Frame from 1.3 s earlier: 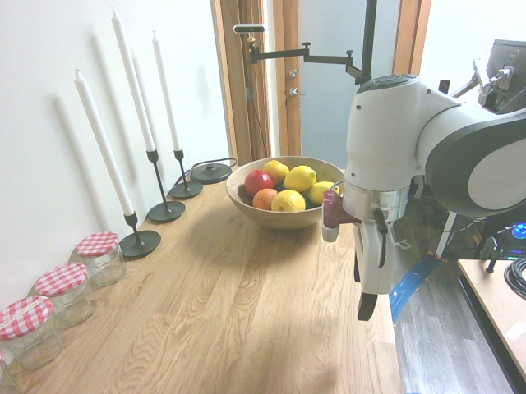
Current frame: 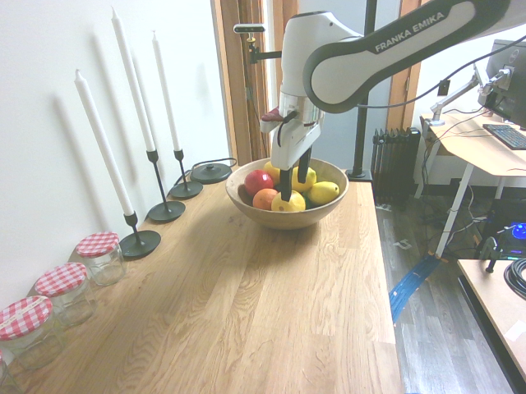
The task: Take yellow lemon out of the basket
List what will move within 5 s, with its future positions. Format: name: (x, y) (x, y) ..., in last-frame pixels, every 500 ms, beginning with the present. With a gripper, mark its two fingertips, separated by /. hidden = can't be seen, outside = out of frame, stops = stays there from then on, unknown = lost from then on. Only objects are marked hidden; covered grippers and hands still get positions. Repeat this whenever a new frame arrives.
yellow lemon: (301, 179) (292, 180) (287, 181) (287, 181) (288, 181) (293, 181) (293, 181) (291, 181) (289, 181) stops
gripper: (300, 179)/(286, 195) (303, 167)/(288, 179) (301, 168)/(287, 179) (285, 171)/(271, 183) (284, 170)/(272, 180) (281, 172)/(274, 178) (277, 173)/(276, 174) (277, 144)/(277, 144) (290, 152)/(290, 155) (287, 163)/(288, 173) (288, 168)/(289, 183)

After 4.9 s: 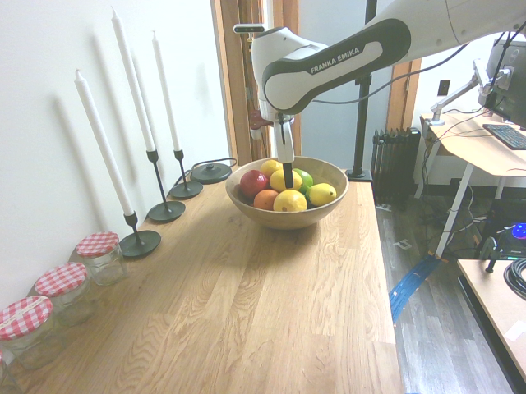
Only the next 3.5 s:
yellow lemon: (286, 181) (285, 180) (283, 179) (279, 175) (252, 169) (215, 198) (189, 273) (180, 312)
gripper: (287, 166)/(289, 182) (290, 168)/(291, 184) (290, 170)/(290, 183) (288, 174)/(289, 183) (269, 146)/(265, 156) (225, 186)/(214, 200) (204, 264)/(190, 285) (194, 301)/(178, 325)

